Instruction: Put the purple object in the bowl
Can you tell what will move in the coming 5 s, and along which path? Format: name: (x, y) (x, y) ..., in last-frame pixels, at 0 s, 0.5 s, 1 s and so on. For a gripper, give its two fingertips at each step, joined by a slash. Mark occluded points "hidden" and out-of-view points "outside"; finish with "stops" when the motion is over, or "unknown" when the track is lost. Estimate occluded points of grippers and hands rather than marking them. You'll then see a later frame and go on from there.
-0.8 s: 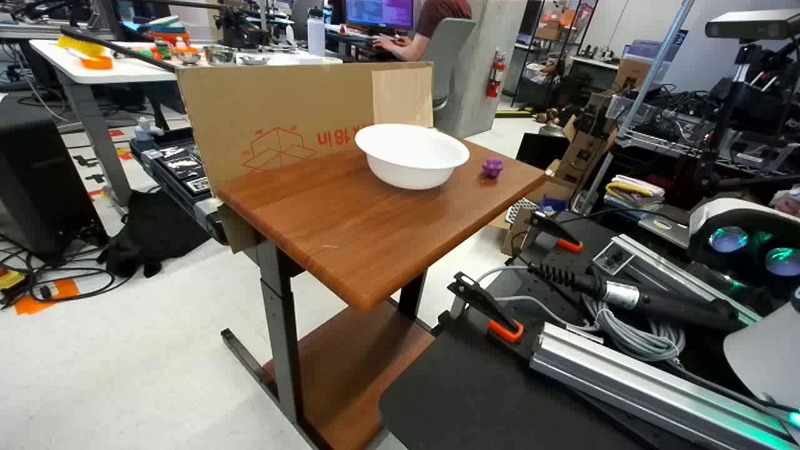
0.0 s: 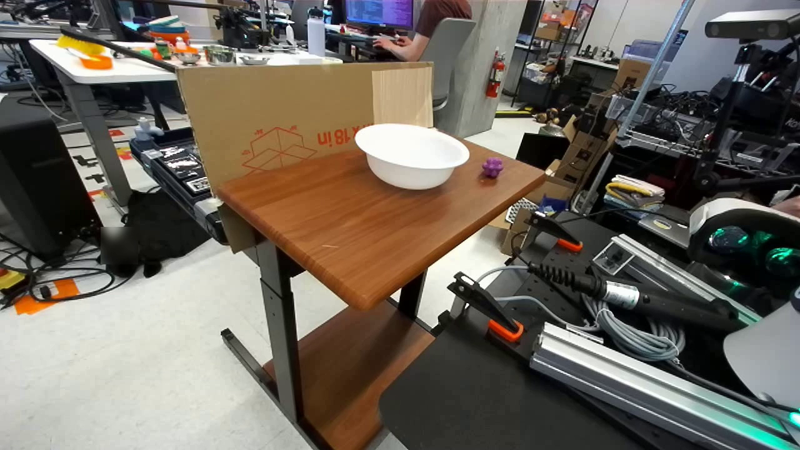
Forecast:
gripper: outside outside outside (607, 45)/(587, 15) (588, 57)/(561, 26) (550, 62)/(514, 29) (546, 105)/(510, 82) (540, 113)/(502, 97) (550, 109)/(501, 104) (553, 114)/(505, 111) (536, 119)/(494, 110)

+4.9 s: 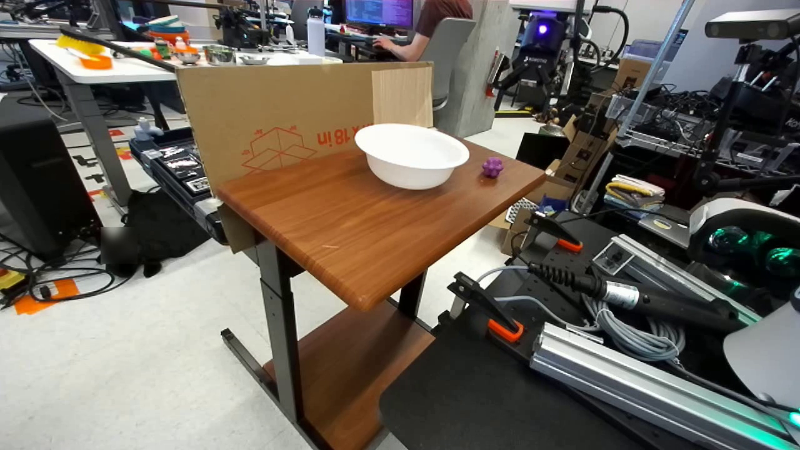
purple toy grapes: (492, 167) (492, 167) (492, 167) (492, 167) (492, 167) (492, 167) (494, 167) (496, 163) (474, 139) (453, 114) (430, 106)
gripper: (542, 118)/(499, 111) (509, 124)/(473, 107) (504, 138)/(469, 121) (515, 149)/(480, 133) (518, 151)/(482, 136) (525, 162)/(488, 155) (513, 177)/(480, 171) (509, 179)/(489, 175) (502, 170)/(482, 164) (478, 145)/(456, 135) (430, 113)/(409, 95)

